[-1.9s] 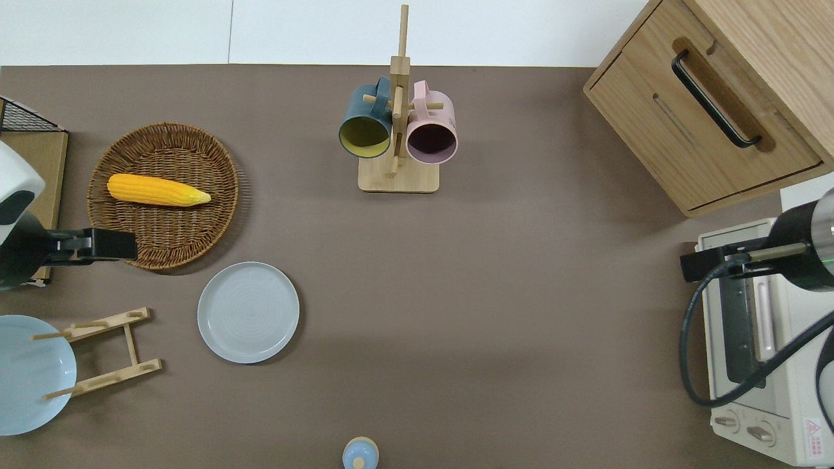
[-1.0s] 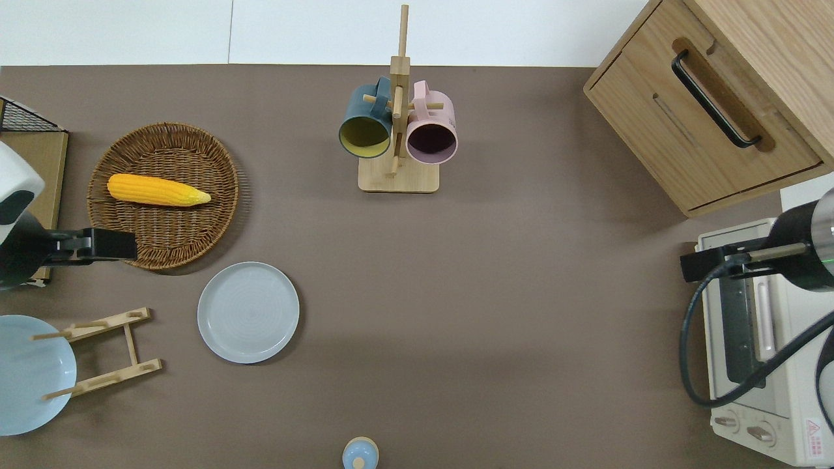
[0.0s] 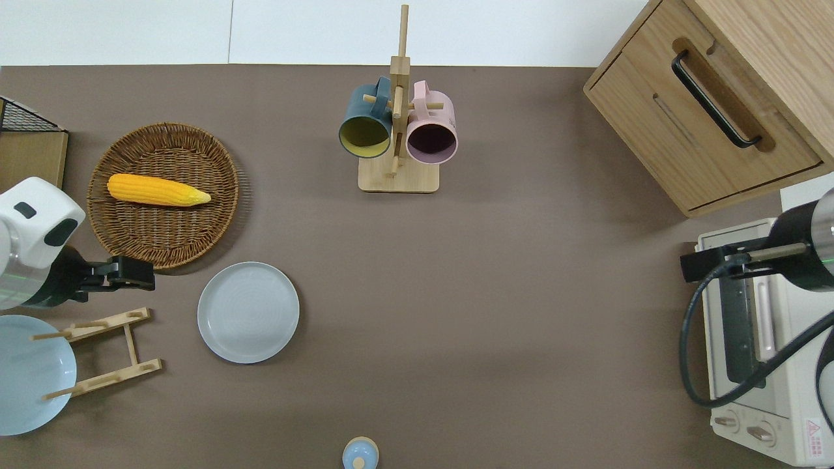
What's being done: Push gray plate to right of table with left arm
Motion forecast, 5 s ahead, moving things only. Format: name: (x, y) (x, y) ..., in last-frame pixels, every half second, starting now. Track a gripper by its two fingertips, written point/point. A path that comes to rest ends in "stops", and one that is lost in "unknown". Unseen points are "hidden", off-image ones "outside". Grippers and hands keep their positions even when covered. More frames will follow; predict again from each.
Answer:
gray plate: (249, 313) (249, 313) (249, 313) (249, 313) (249, 313) (249, 313) (249, 314) (249, 324) (261, 327) (315, 321) (348, 316)
left gripper: (154, 271)/(154, 281) (169, 291)/(169, 302) (184, 311)/(184, 322) (204, 327)/(204, 336) (219, 323)/(219, 331) (220, 324)/(220, 332) (219, 324)/(219, 333) (214, 324)/(214, 332) (226, 322)/(226, 330) (284, 318)/(284, 325) (321, 313)/(322, 321)

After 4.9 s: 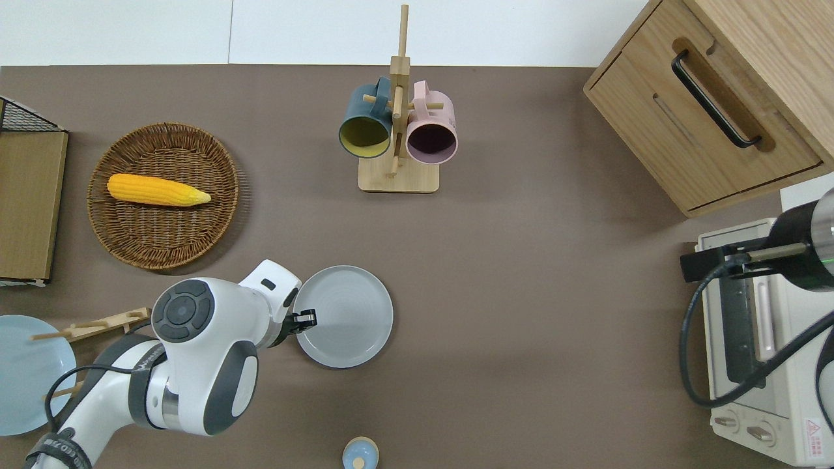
gray plate: (343, 317) (385, 309) (403, 308) (443, 315) (463, 321) (482, 320) stops
left gripper: (315, 314)/(315, 322) (362, 309)/(363, 317) (380, 309)/(381, 316) (422, 317)/(424, 325) (443, 325)/(446, 333) (465, 325)/(467, 332) (453, 324)/(455, 332) (435, 323)/(437, 332) (358, 297)/(358, 306) (242, 266)/(242, 277) (191, 258)/(191, 268)

